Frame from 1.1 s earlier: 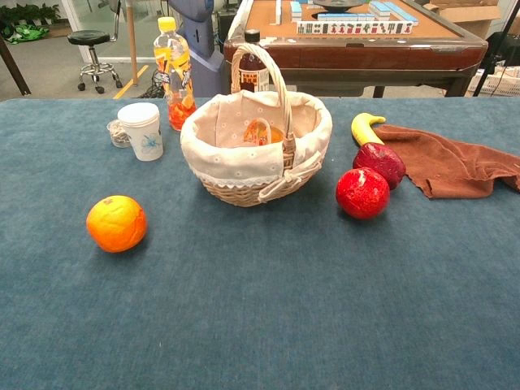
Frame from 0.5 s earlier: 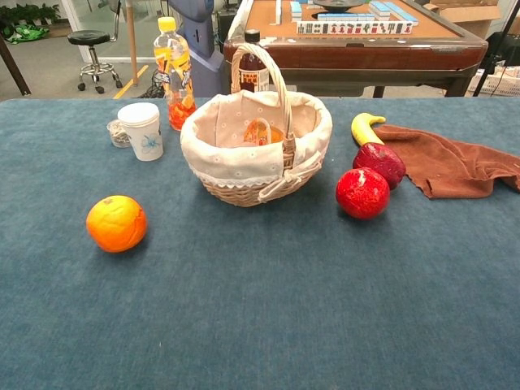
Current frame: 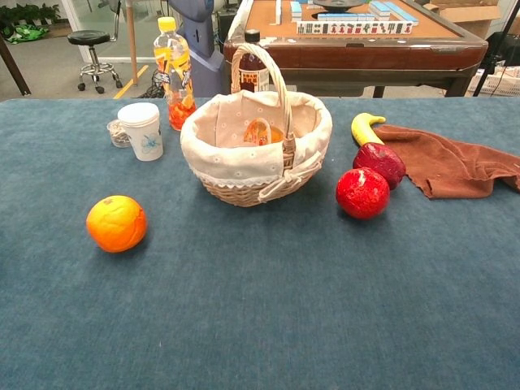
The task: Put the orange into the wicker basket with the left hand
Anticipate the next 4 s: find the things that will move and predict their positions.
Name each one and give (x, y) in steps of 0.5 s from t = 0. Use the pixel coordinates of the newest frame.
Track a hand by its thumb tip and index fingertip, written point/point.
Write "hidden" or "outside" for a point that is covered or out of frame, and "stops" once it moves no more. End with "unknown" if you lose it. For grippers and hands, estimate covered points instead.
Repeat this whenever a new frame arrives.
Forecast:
orange: (117, 223) (117, 223) (118, 225) (119, 199) (126, 131) (162, 87) (202, 104) (230, 132) (236, 132)
left robot hand: outside (28, 219)/(88, 161) (82, 239)/(133, 190) (101, 217)/(139, 175) (112, 153)/(141, 104) (152, 110)/(171, 58) (185, 118)/(201, 62) (151, 119)/(170, 41) (102, 119)/(119, 37)

